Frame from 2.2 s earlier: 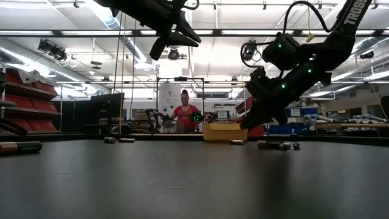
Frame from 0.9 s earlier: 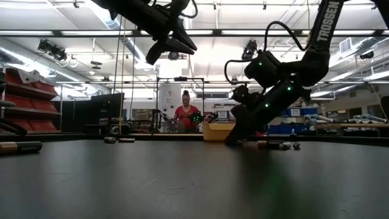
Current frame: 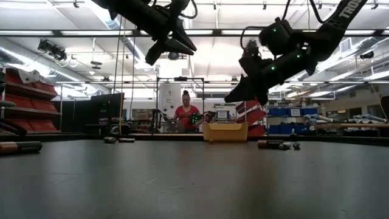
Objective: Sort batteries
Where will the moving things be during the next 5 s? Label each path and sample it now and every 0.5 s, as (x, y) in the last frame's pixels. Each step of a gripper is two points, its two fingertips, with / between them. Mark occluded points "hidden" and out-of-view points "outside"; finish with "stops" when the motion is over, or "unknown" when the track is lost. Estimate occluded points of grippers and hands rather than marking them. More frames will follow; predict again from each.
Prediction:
small battery: (211, 141) (218, 142) (215, 142) (213, 142) (212, 142) (210, 141) (217, 113) (215, 101) (210, 98) (211, 105) hidden
left gripper: (193, 55)/(196, 51) (195, 99)/(205, 89) (205, 118)/(216, 113) (209, 135)/(221, 133) (208, 143)/(218, 142) (207, 143)/(210, 142) (216, 115)/(220, 114) (213, 104)/(216, 102) (208, 100)/(212, 98) (210, 107)/(214, 105) (211, 118)/(217, 115)
right gripper: (226, 102)/(224, 99) (239, 68)/(238, 64) (250, 58)/(248, 55) (255, 52)/(254, 50) (254, 50)/(253, 48) (253, 48)/(251, 46) (253, 50)/(252, 48) (251, 50)/(250, 48) (249, 52)/(248, 49) (246, 52)/(244, 49) (244, 52)/(242, 48)

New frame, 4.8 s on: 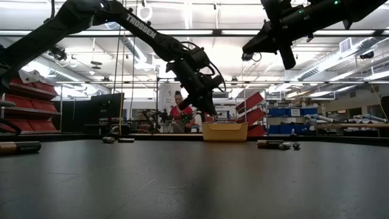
dark cylindrical battery: (108, 140) (108, 140) (108, 140) (108, 140) (108, 140) (107, 140) (106, 140) (87, 141) (72, 141) (63, 141) (62, 141)
left gripper: (213, 116)/(216, 114) (207, 106)/(214, 103) (179, 92)/(183, 89) (126, 107)/(129, 105) (117, 120)/(122, 118) (109, 132)/(116, 131) (103, 145)/(110, 144) (111, 142)/(115, 141) (116, 127)/(122, 126) (89, 110)/(101, 109) (64, 118)/(80, 117)

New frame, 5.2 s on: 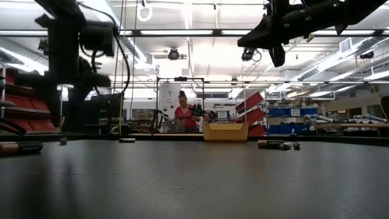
dark cylindrical battery: (63, 141) (71, 141) (66, 141) (71, 141) (87, 125) (96, 74) (34, 16) hidden hidden hidden hidden
left gripper: (57, 128)/(74, 127) (60, 134)/(78, 133) (57, 143)/(75, 142) (66, 143)/(77, 142) (83, 127)/(91, 126) (92, 77)/(98, 75) (30, 18)/(37, 16) outside outside outside (48, 76)/(55, 75)

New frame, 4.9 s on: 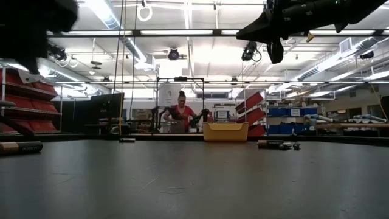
small battery: (126, 141) (126, 141) (126, 141) (126, 141) (126, 141) (129, 140) (134, 140) (170, 114) (202, 107) (220, 116) hidden
left gripper: (32, 73)/(38, 74) (112, 89)/(120, 80) (126, 100)/(134, 96) (125, 122)/(131, 117) (125, 132)/(129, 129) (126, 139)/(129, 136) (127, 143)/(129, 140) (165, 118)/(168, 115) (199, 110)/(201, 108) (218, 120)/(222, 117) (218, 118)/(223, 113)
right gripper: (236, 38)/(236, 34) (245, 53)/(243, 49) (233, 55)/(231, 51) (211, 46)/(210, 41) (204, 47)/(203, 43) (201, 47)/(200, 44) (202, 47)/(201, 43) (209, 44)/(208, 40) (214, 41)/(213, 37) (216, 39)/(215, 35) (218, 41)/(216, 38)

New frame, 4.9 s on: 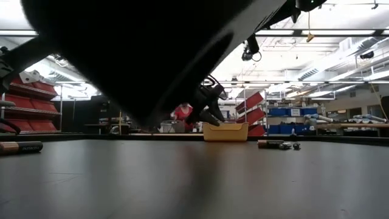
left gripper: (219, 126)/(224, 121) (214, 87)/(218, 83) (181, 80)/(185, 77) (116, 86)/(118, 83) (53, 85)/(57, 82) (30, 97)/(36, 93) (2, 128)/(19, 130) (0, 148)/(3, 145) (0, 148)/(2, 146) (0, 118)/(0, 116) outside
right gripper: (216, 40)/(215, 36) (226, 47)/(224, 44) (254, 85)/(251, 82) (248, 89)/(244, 84) (232, 73)/(229, 66) (227, 52)/(225, 44) (224, 45)/(222, 37) (224, 47)/(222, 38) (222, 44)/(221, 37) (220, 41)/(219, 32) (219, 40)/(218, 31)

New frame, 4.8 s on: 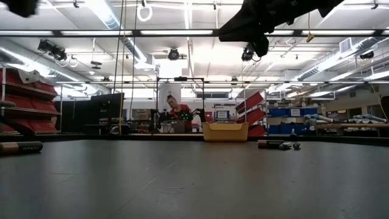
black and copper battery: (270, 144) (270, 144) (270, 144) (270, 144) (270, 144) (270, 144) (270, 144) (270, 144) (258, 144) (251, 144) (251, 144)
left gripper: outside outside outside (8, 123)/(24, 121) (64, 130)/(81, 125) (165, 121)/(176, 110) (191, 114)/(201, 106) (189, 114)/(199, 106) (187, 82)/(197, 73) (187, 59)/(195, 49) (184, 58)/(191, 49)
right gripper: (219, 40)/(218, 32) (219, 39)/(218, 30) (218, 39)/(217, 30) (218, 38)/(216, 29) (225, 45)/(224, 36) (255, 86)/(254, 80) (260, 121)/(259, 117) (259, 142)/(257, 138) (238, 128)/(236, 124) (234, 120)/(232, 116) (250, 149)/(246, 142)

